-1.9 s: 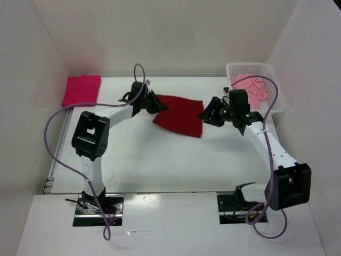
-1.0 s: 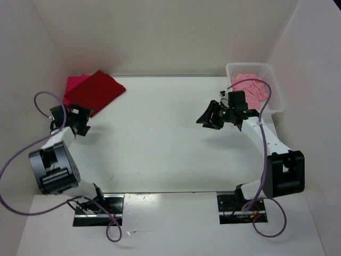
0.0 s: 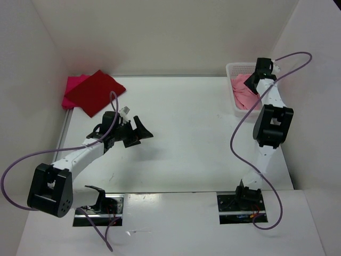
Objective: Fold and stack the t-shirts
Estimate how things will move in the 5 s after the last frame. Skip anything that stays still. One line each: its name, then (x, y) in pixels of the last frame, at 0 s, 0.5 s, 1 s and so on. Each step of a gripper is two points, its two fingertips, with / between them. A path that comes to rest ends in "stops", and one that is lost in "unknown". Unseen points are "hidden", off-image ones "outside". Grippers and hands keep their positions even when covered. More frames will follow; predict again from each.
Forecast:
light pink t-shirt: (249, 91) (248, 91) (245, 90) (213, 73) (183, 151) (183, 153) (183, 153) (183, 153) (188, 148) (197, 139) (197, 139)
robot's left gripper: (141, 142)/(152, 136) (142, 142)/(153, 137) (143, 135)/(153, 129) (132, 124)/(140, 116) (119, 124)/(128, 117) (154, 147)/(167, 147) (171, 157)/(182, 160) (175, 159)/(176, 159) (150, 136)/(150, 136) (146, 146)/(154, 144) (172, 155)/(180, 154)
robot's right gripper: (248, 86)/(253, 90) (243, 89)/(244, 89) (248, 73)/(248, 73) (220, 34)/(220, 34) (188, 101)/(188, 101) (198, 121)/(200, 123) (207, 154)/(210, 157) (205, 163)/(208, 168) (201, 157)/(201, 157) (218, 127)/(222, 132) (215, 140)/(220, 145)

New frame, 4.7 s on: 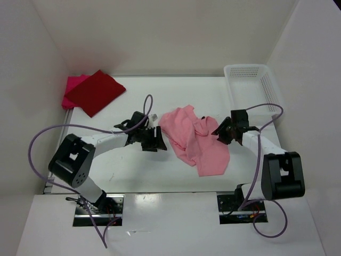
light pink t-shirt: (197, 139) (197, 139) (191, 136) (181, 137) (178, 138) stops
robot's left gripper: (158, 150)/(166, 149) (179, 158)/(182, 157) (155, 126)/(155, 126) (125, 131)/(132, 131) (119, 144)/(129, 141) (123, 164)/(126, 159) (120, 161)/(121, 156) (118, 160)/(119, 156) (120, 161)/(122, 156) (121, 157)/(121, 156) (121, 151)/(121, 151)
robot's right gripper: (213, 133)/(218, 138) (216, 142)/(221, 148) (215, 145)/(220, 150) (213, 144)/(217, 148) (213, 144)/(216, 147) (208, 140)/(209, 141) (206, 139)/(207, 140) (206, 136)/(207, 137) (205, 134)/(206, 135) (205, 130)/(206, 131) (208, 131)/(209, 132)

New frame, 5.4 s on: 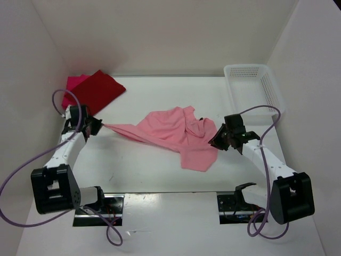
light pink t-shirt: (175, 134) (168, 132) (162, 130) (160, 132) (161, 135) (163, 139) (163, 136) (164, 135) (164, 135) (171, 120) (176, 99)
robot's left gripper: (103, 124)/(103, 124) (98, 116)/(98, 116) (103, 116)/(103, 116) (103, 118)/(103, 118) (105, 107)/(105, 107) (106, 107)/(106, 107) (111, 110)/(111, 110) (110, 112)/(110, 112) (113, 117)/(113, 117) (129, 104)/(129, 104) (74, 45)/(74, 45)
robot's right gripper: (209, 142)/(211, 144) (200, 161)/(205, 164) (194, 151)/(194, 151) (200, 156)/(200, 156) (191, 140)/(191, 140) (197, 160)/(197, 160) (195, 140)/(202, 144) (203, 164)/(208, 168) (201, 165)/(202, 166) (203, 118)/(203, 118) (263, 39)/(263, 39)

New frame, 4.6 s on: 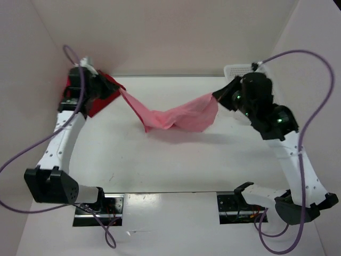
light pink t-shirt: (173, 115) (177, 93) (165, 102) (170, 60) (170, 90) (168, 109) (171, 114) (171, 109) (170, 106) stops
robot's left gripper: (119, 86)/(119, 86) (71, 39)/(71, 39) (105, 74)/(105, 74) (80, 30)/(80, 30) (100, 88)/(100, 88) (104, 128)/(104, 128) (103, 131)/(103, 131) (109, 118)/(109, 118) (110, 114)/(110, 114) (105, 116)/(109, 110) (111, 130)/(113, 127)
robot's right gripper: (214, 93)/(214, 93) (265, 34)/(265, 34) (215, 50)/(215, 50) (236, 7)/(236, 7) (220, 102)/(220, 102) (222, 138)/(222, 138) (221, 145)/(221, 145) (221, 115)/(221, 115) (219, 102)/(219, 102) (218, 101)/(221, 103) (223, 125)/(223, 126)

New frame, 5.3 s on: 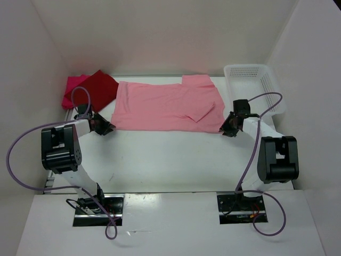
light pink t-shirt: (170, 106) (170, 106) (169, 114) (167, 124) (167, 127) stops
robot's left gripper: (113, 129)/(114, 127) (114, 128)/(114, 128) (111, 129)/(111, 129) (104, 144)/(104, 144) (100, 147)/(109, 133) (138, 132)/(140, 131) (137, 135)/(139, 134) (135, 140)/(137, 139) (134, 141)/(136, 140) (137, 138)/(139, 137) (143, 147)/(146, 146)
robot's right gripper: (220, 131)/(223, 133) (222, 131)/(225, 133) (225, 135)/(225, 135) (224, 146)/(224, 146) (220, 145)/(220, 145) (195, 146)/(197, 147) (192, 142)/(196, 145) (194, 142)/(194, 142) (186, 126)/(188, 127) (188, 126)/(188, 126) (172, 148)/(172, 148)

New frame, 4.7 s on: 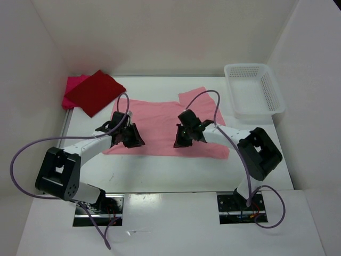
light pink t-shirt: (167, 127) (167, 128) (167, 137) stops
robot's left gripper: (141, 144)/(144, 143) (146, 150)/(149, 149) (138, 161)/(141, 160) (121, 113)/(122, 112) (114, 107)/(120, 103) (113, 109)/(118, 106) (116, 109)/(116, 109) stops
robot's right gripper: (175, 146)/(175, 146) (170, 149)/(170, 149) (176, 165)/(176, 165) (175, 134)/(175, 134) (185, 124)/(186, 124) (189, 122)/(190, 123) (197, 102)/(200, 104) (198, 92)/(204, 94) (189, 91)/(194, 92) (190, 91)/(195, 92) (195, 94)/(200, 95)

